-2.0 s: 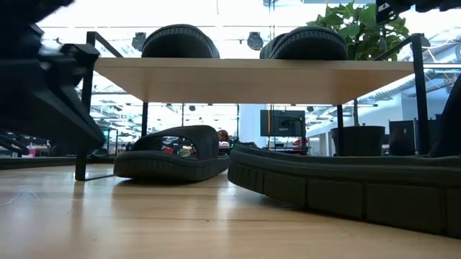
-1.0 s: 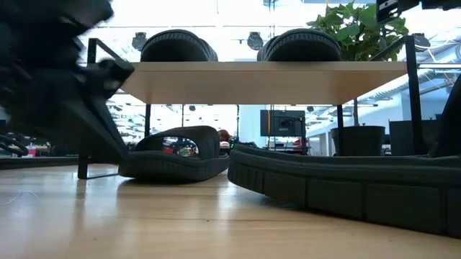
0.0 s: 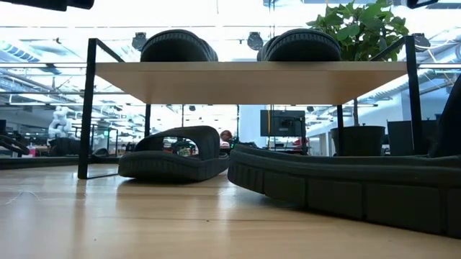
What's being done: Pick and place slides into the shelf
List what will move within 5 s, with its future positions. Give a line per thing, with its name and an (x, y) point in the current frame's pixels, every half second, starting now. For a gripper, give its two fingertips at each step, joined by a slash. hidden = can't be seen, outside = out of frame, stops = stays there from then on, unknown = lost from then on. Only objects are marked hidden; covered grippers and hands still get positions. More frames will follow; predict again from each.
black slide sandal: (389, 180) (389, 180) (389, 180) (389, 180) (389, 180) (389, 180) (389, 180) (389, 180) (392, 182) (396, 183) (399, 175)
robot's left gripper: outside (100, 24)/(100, 24) (156, 105)/(156, 105) (227, 99)/(227, 99) (235, 106)/(234, 106) (231, 111)/(231, 111) (229, 114)/(228, 114) (208, 151)/(207, 151) (231, 162)/(231, 162) (252, 148)/(252, 148) (263, 149)/(263, 149)

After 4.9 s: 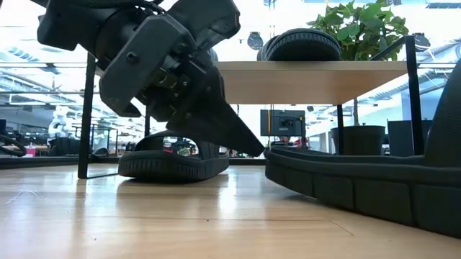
black slide sandal: (401, 176) (395, 168) (384, 160) (375, 150) (372, 161) (362, 163) (373, 163) (387, 163) (390, 163) (389, 163) (385, 163)
robot's left gripper: (262, 150)/(262, 150) (262, 150)/(262, 150) (264, 147)/(264, 147) (279, 171)/(279, 171) (272, 92)/(272, 92) (254, 70)/(254, 69) (286, 169)/(286, 169) (304, 159)/(304, 159) (301, 133)/(301, 133) (343, 59)/(343, 59) (339, 114)/(339, 114)

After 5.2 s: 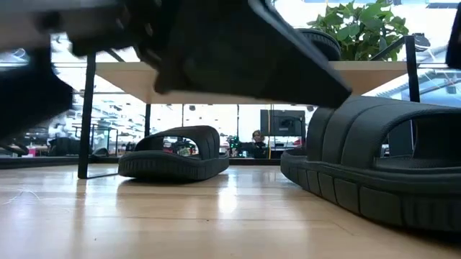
black slide sandal: (384, 163) (383, 163) (367, 160) (362, 157) (362, 157) (362, 157) (362, 157) (350, 156) (337, 156) (327, 155) (322, 155)
robot's left gripper: (345, 91)/(345, 91) (435, 12)/(435, 12) (415, 125)/(415, 125) (373, 147)/(373, 147) outside outside outside outside outside outside outside
robot's right gripper: outside outside (430, 104)/(430, 104) (406, 104)/(406, 104) outside (446, 130)/(446, 130) (405, 121)/(405, 121) (381, 151)/(381, 151) (350, 159)/(350, 159) (343, 149)/(343, 149) (337, 144)/(337, 144)

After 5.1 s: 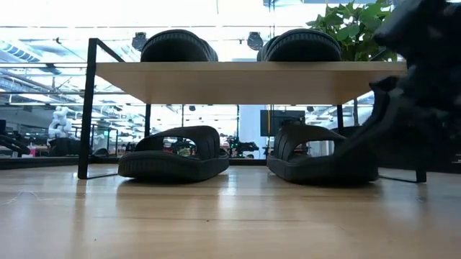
robot's left gripper: outside outside outside outside outside (107, 21)/(107, 21) (101, 33)/(101, 33) (98, 46)/(98, 46) (92, 36)/(92, 36) stops
robot's right gripper: (339, 139)/(339, 139) outside outside outside outside (371, 5)/(371, 5) outside outside stops

